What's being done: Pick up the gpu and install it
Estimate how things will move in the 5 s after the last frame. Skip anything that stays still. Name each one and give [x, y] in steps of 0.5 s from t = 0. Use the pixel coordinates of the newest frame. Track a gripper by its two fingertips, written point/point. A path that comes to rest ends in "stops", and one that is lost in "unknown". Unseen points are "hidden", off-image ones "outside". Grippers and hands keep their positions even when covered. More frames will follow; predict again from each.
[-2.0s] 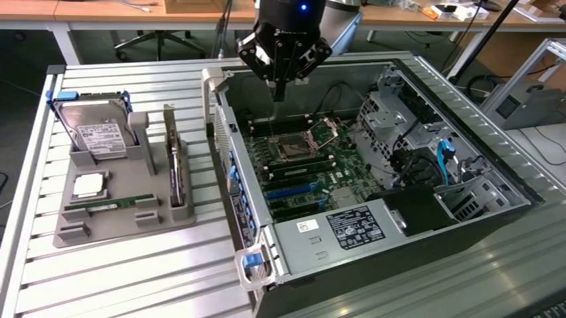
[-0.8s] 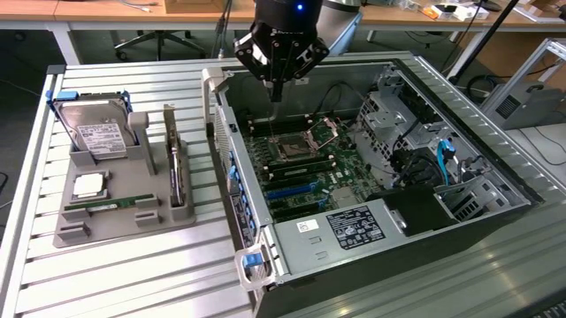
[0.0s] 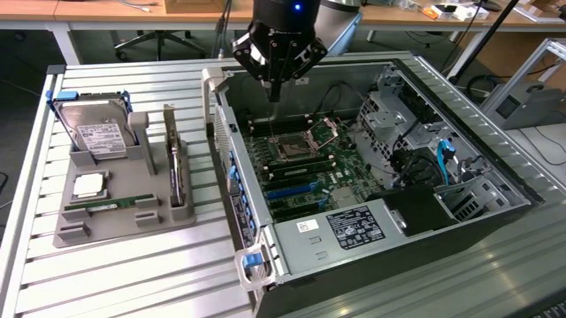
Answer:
gripper: [273, 97]/[272, 97] [272, 97]/[271, 97] [270, 97]/[270, 97] [269, 97]/[269, 97] [268, 98]/[268, 98] [266, 98]/[265, 98] [265, 98]/[264, 98] stops

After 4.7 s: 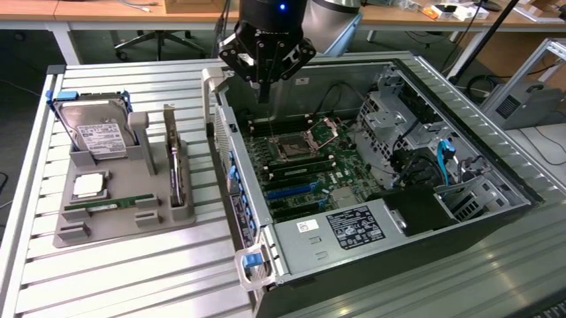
gripper: [262, 98]/[261, 98] [260, 98]/[260, 98] [259, 98]/[259, 98] [258, 99]/[258, 99] [256, 99]/[256, 99] [255, 99]/[255, 99] [254, 99]/[253, 99] stops

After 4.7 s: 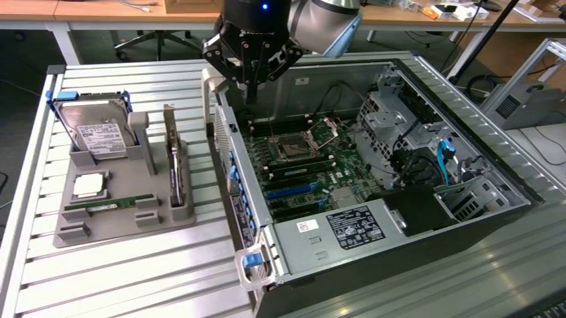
gripper: [250, 99]/[249, 99] [249, 99]/[248, 100] [248, 100]/[248, 100] [247, 100]/[247, 100] [246, 100]/[245, 100] [244, 100]/[244, 100] [243, 100]/[242, 100] [240, 100]/[240, 100] stops

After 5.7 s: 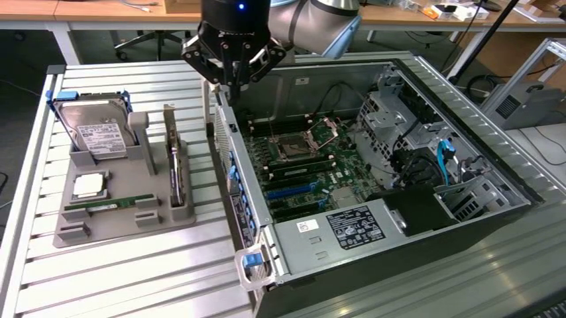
gripper: [234, 101]/[234, 101] [232, 101]/[232, 101] [231, 101]/[230, 101] [229, 101]/[229, 102] [228, 102]/[227, 102] [226, 102]/[226, 102] [225, 102]/[225, 102] [224, 102]/[224, 102] [223, 102]/[223, 102] stops

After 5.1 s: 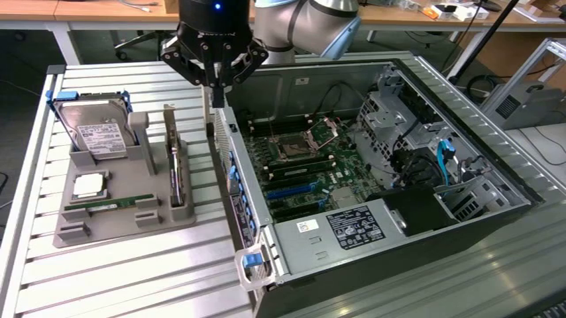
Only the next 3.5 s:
gripper: [219, 103]/[218, 103] [216, 103]/[216, 103] [214, 103]/[213, 103] [211, 103]/[210, 104] [208, 104]/[208, 104] [205, 104]/[205, 104] stops

